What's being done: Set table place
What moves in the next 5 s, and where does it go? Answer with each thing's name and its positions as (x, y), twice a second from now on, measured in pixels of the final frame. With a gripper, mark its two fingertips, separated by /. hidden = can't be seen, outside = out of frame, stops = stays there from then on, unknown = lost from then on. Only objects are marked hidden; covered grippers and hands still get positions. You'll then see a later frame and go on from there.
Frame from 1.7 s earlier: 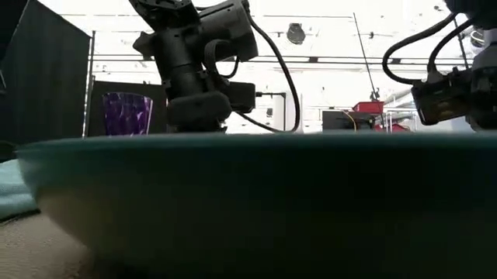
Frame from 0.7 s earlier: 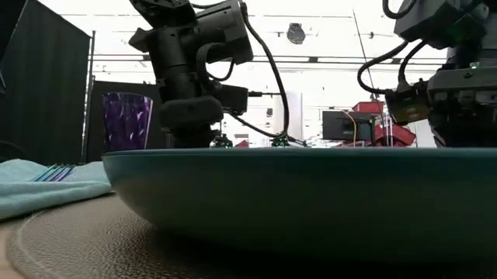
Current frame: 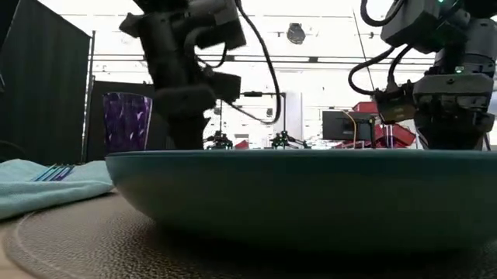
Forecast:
teal shallow bowl: (317, 200) (316, 200) (315, 200) (315, 200) (314, 200) (310, 200) (310, 200) (310, 200) (312, 201) (312, 201) (306, 201)
left gripper: (192, 170)/(197, 169) (205, 162)/(210, 160) (212, 167)/(217, 165) (211, 180)/(216, 178) (211, 181)/(216, 180) (211, 181)/(216, 180) (211, 181)/(216, 180) (211, 181)/(216, 180) (217, 181)/(222, 180) (215, 181)/(220, 180) (212, 181)/(216, 180)
right gripper: (446, 183)/(452, 183) (438, 174)/(445, 174) (436, 168)/(445, 168) (440, 175)/(448, 175) (443, 184)/(451, 184) (442, 177)/(451, 178) (426, 153)/(438, 156) (421, 140)/(429, 146) (413, 139)/(426, 150) (429, 149)/(443, 162) (443, 167)/(454, 174)

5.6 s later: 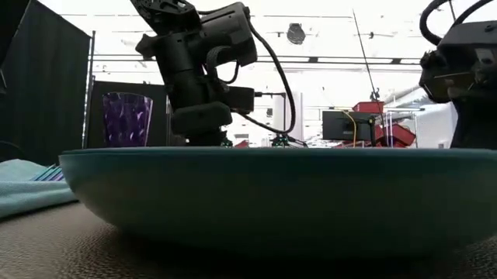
left gripper: (211, 181)/(216, 180) (221, 158)/(226, 156) (204, 111)/(210, 108) (202, 90)/(207, 87) (206, 81)/(209, 79) (210, 90)/(214, 87) (211, 96)/(215, 94) stops
right gripper: (446, 169)/(457, 174) (446, 145)/(458, 149) (438, 105)/(448, 108) (409, 121)/(415, 121) (381, 148)/(387, 147) (369, 169)/(380, 169) (360, 169)/(372, 169) (359, 165)/(369, 165) (355, 157)/(363, 157) (357, 167)/(367, 167) (363, 170)/(368, 170)

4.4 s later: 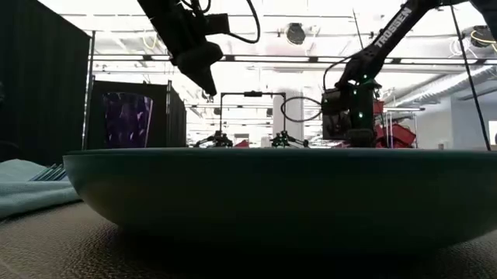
left gripper: (213, 96)/(217, 94) (213, 96)/(217, 94) (212, 95)/(216, 93) (212, 94)/(216, 91) (211, 91)/(215, 89) (209, 88)/(214, 85) stops
right gripper: (356, 167)/(367, 167) (361, 169)/(368, 169) (395, 158)/(400, 158) (449, 137)/(453, 136) (492, 120)/(495, 119) outside outside outside outside outside outside

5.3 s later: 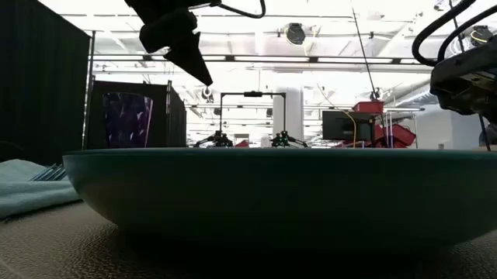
left gripper: (208, 87)/(213, 83) (208, 87)/(213, 83) (208, 87)/(213, 83) (187, 82)/(191, 78) (134, 69)/(137, 66) (73, 44)/(78, 41) (132, 37)/(137, 34) outside outside (139, 58)/(143, 56) (128, 76)/(134, 73)
right gripper: outside outside outside (452, 102)/(460, 106) (362, 44)/(370, 44) (354, 55)/(363, 56) (369, 64)/(395, 76) (367, 97)/(385, 104) (362, 102)/(379, 107) (362, 72)/(389, 83) (365, 69)/(394, 82)

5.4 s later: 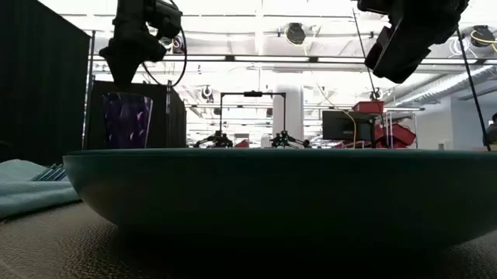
purple faceted cup: (127, 128) (127, 128) (129, 128) (145, 121) (177, 79) (191, 31) (193, 32) (203, 40) (218, 39) (227, 33) (237, 35)
left gripper: (120, 90)/(127, 88) (115, 104)/(125, 102) (128, 118)/(139, 115) (144, 114)/(154, 112) (168, 69)/(174, 66) (178, 29)/(182, 24) (181, 26)/(185, 22) (192, 37)/(198, 31) (205, 39)/(211, 33) (212, 34)/(217, 28) (198, 26)/(211, 23)
right gripper: (367, 67)/(398, 82) (367, 67)/(398, 82) (368, 67)/(398, 83) (367, 77)/(387, 79) (340, 77)/(346, 67) (293, 50)/(299, 47) (284, 42)/(289, 55) (271, 29)/(273, 54) (247, 35)/(253, 57) (227, 43)/(234, 61) (233, 50)/(238, 67)

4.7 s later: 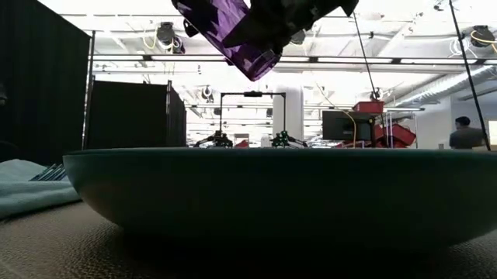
purple faceted cup: (229, 31) (242, 37) (255, 44) (320, 43) (325, 77) (314, 92) (310, 90) (302, 72) (281, 64) (279, 59) (275, 61)
left gripper: (214, 33)/(219, 26) (188, 22)/(205, 20) (162, 10)/(191, 14) (154, 3)/(187, 5) outside outside (180, 7)/(212, 6) (207, 11)/(233, 11) (221, 16)/(246, 17) (230, 19)/(253, 22) (241, 27)/(251, 33)
right gripper: (222, 43)/(228, 62) (241, 54)/(244, 70) (260, 65)/(261, 79) (313, 49)/(309, 76) (312, 88)/(312, 109) (296, 98)/(298, 122) (294, 97)/(292, 122) (296, 71)/(278, 105) (278, 65)/(257, 101) (274, 55)/(250, 93) (272, 53)/(248, 93)

